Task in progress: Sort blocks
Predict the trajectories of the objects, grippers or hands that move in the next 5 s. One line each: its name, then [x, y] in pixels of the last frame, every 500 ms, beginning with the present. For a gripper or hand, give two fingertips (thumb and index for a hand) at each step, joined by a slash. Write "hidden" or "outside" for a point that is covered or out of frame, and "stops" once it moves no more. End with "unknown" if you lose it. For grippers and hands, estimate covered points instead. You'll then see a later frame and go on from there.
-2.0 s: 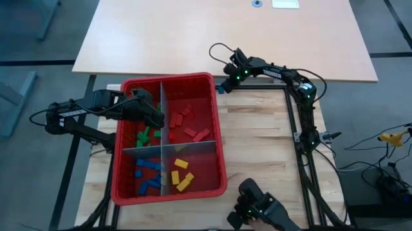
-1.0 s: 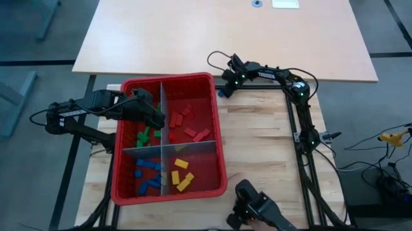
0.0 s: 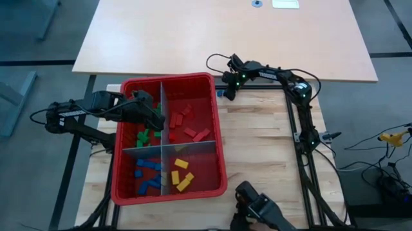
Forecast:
blue block: [220, 93] [220, 93] [220, 93] [220, 93] hidden hidden hidden [233, 99] [231, 102] [229, 105] [229, 105]
left gripper: [156, 122]/[156, 118] [156, 122]/[156, 118] [156, 122]/[156, 118] [156, 122]/[156, 118] [156, 122]/[156, 118] [156, 122]/[156, 118] [157, 122]/[157, 118] [166, 124]/[167, 115] [192, 122]/[191, 106] [216, 117]/[212, 100] [231, 114]/[227, 98]
right gripper: [224, 98]/[219, 89] [223, 98]/[218, 89] [222, 98]/[218, 89] [221, 98]/[218, 90] [223, 96]/[220, 92] [228, 96]/[226, 92] [235, 97]/[233, 92] [235, 100]/[234, 96] [230, 106]/[228, 101] [228, 109]/[226, 104] [228, 110]/[226, 105]
human hand: [249, 225]/[255, 219] [246, 222]/[254, 219] [242, 219]/[253, 218] [242, 219]/[253, 219] [246, 224]/[254, 221] [249, 227]/[256, 223] outside outside outside outside outside

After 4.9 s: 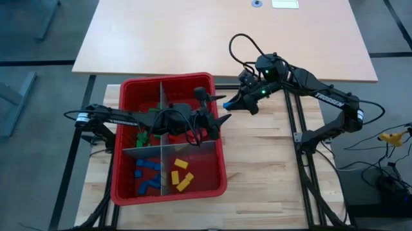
blue block: [229, 105] [229, 107] [231, 107] [230, 108] [230, 109] [229, 111] [228, 111] [207, 122] [193, 130] hidden hidden
left gripper: [231, 115]/[227, 96] [233, 110]/[230, 103] [231, 109]/[230, 105] [233, 112]/[231, 106] [236, 115]/[232, 106] [236, 116]/[232, 107] [234, 115]/[231, 108] [211, 125]/[210, 118] [178, 147]/[179, 140] [150, 170]/[152, 165] [143, 175]/[149, 168]
right gripper: [228, 110]/[226, 105] [229, 111]/[227, 106] [230, 110]/[229, 106] [229, 112]/[227, 108] [228, 114]/[226, 110] [227, 115]/[225, 111] [228, 115]/[225, 110] [228, 105]/[225, 100] [228, 95]/[226, 90] [228, 90]/[227, 84] [224, 98]/[222, 93]

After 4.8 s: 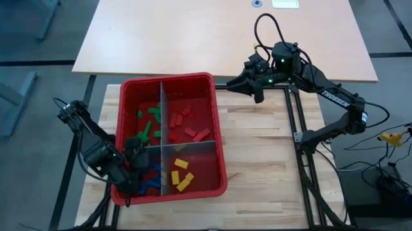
blue block: hidden [147, 167] [147, 167] [147, 167] [152, 169] [162, 173] [171, 175] [176, 176] stops
red plastic bin: [169, 139] [169, 139] [169, 139] [169, 139] [175, 140] [185, 142] [194, 143] [198, 144] stops
gray slotted divider: [170, 151] [170, 151] [170, 151] [170, 151] [176, 152] [187, 153] [195, 153] [200, 153] stops
left gripper: [145, 173]/[149, 168] [140, 179]/[149, 167] [138, 181]/[148, 167] [138, 180]/[148, 167] [138, 181]/[149, 169] [139, 183]/[152, 173] [140, 183]/[152, 175] [142, 182]/[154, 174] [153, 176]/[161, 166] [160, 176]/[168, 165] [166, 176]/[173, 164]
right gripper: [228, 90]/[227, 84] [218, 111]/[216, 107] [216, 132]/[213, 121] [218, 141]/[214, 128] [218, 144]/[216, 136] [220, 148]/[218, 143] [226, 147]/[225, 143] [232, 146]/[230, 141] [230, 145]/[227, 135] stops

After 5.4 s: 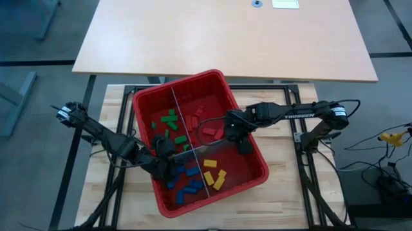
blue block: [176, 176] [175, 176] [170, 173] [166, 169] [161, 166] [163, 167] stops
red plastic bin: [198, 144] [198, 144] [195, 147] [193, 150] [191, 153] [193, 152] stops
gray slotted divider: [200, 153] [198, 153] [196, 154] [194, 156] [191, 158] [197, 138] [203, 118] [224, 114] [232, 115] [241, 113] [254, 121]
left gripper: [169, 176]/[173, 166] [166, 171]/[167, 167] [162, 165]/[163, 161] [158, 159]/[160, 155] [154, 153]/[156, 150] [163, 140]/[163, 137] [171, 128]/[171, 124] [195, 129]/[194, 126] [203, 132]/[202, 130] [204, 129]/[203, 127] [216, 131]/[216, 128]
right gripper: [230, 142]/[229, 139] [230, 142]/[229, 138] [228, 150]/[227, 146] [226, 158]/[226, 154] [225, 166]/[225, 162] [239, 142]/[239, 138] [254, 117]/[254, 114] [268, 103]/[268, 99] [273, 94]/[276, 89] [285, 74]/[295, 63] [299, 61]/[311, 52]

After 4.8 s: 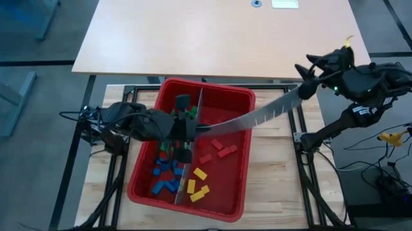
gray slotted divider: [250, 119] [260, 125] [264, 125] [270, 128] [289, 148] [296, 166] [293, 180] [291, 178] [297, 149] [308, 161] [303, 156]
left gripper: [210, 129]/[210, 126] [225, 135]/[224, 132] [212, 127]/[212, 124] [223, 129]/[222, 126] [239, 143]/[239, 140] [246, 154]/[247, 151] [246, 161]/[248, 158] [246, 164]/[248, 162] [249, 159]/[250, 156] [255, 162]/[256, 159] [256, 155]/[257, 153]
right gripper: [295, 64]/[306, 55] [305, 56]/[318, 48] [303, 56]/[317, 47] [305, 55]/[319, 46] [307, 54]/[322, 45] [309, 53]/[324, 44] [311, 52]/[326, 44] [313, 52]/[327, 44] [315, 49]/[330, 41] [319, 46]/[334, 37] [319, 46]/[334, 37]

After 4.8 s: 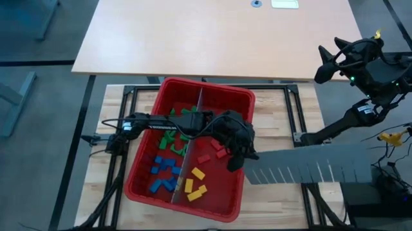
gray slotted divider: [307, 164] [297, 145] [285, 134] [271, 137] [261, 142] [263, 150] [266, 159] [267, 163] [267, 160] [267, 160] [266, 166]
left gripper: [257, 160]/[259, 157] [253, 149]/[255, 146] [249, 141]/[251, 138] [246, 137]/[249, 135] [242, 134]/[245, 131] [235, 134]/[240, 127] [227, 133]/[234, 122] [224, 134]/[232, 120] [229, 139]/[236, 122] [234, 144]/[240, 127] [236, 149]/[241, 135]
right gripper: [319, 46]/[334, 37] [319, 46]/[334, 37] [319, 46]/[334, 37] [319, 46]/[334, 37] [316, 49]/[331, 40] [303, 63]/[313, 57] [291, 77]/[296, 73] [282, 89]/[284, 85] [279, 92]/[281, 89] stops

